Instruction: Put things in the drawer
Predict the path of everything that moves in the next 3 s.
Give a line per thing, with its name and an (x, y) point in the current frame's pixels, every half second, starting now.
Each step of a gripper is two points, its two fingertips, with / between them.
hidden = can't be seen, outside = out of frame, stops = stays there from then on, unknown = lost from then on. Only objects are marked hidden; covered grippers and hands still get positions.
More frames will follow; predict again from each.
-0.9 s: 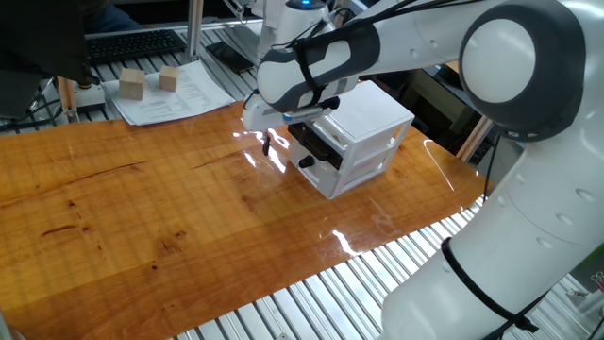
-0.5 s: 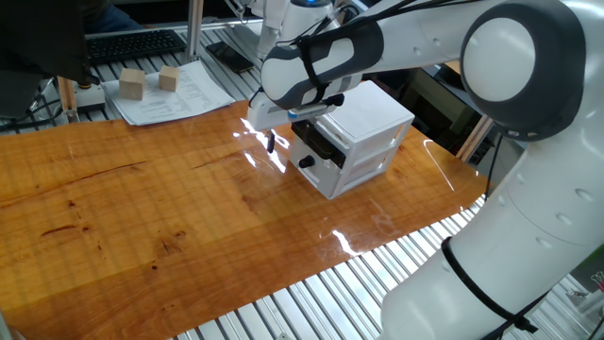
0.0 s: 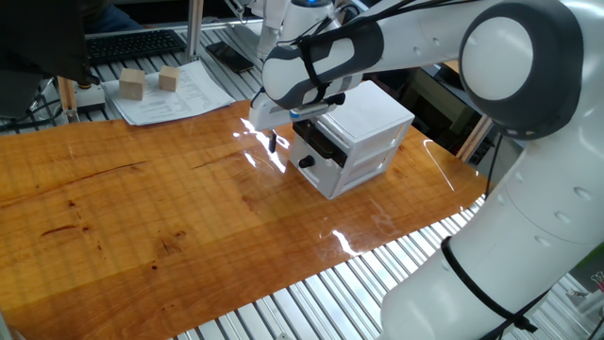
gripper: (304, 141)/(274, 151) (305, 140)/(275, 150) (305, 138)/(276, 150) (306, 137)/(277, 150) (307, 135)/(278, 150) (305, 137)/(275, 149) (296, 134)/(263, 143)

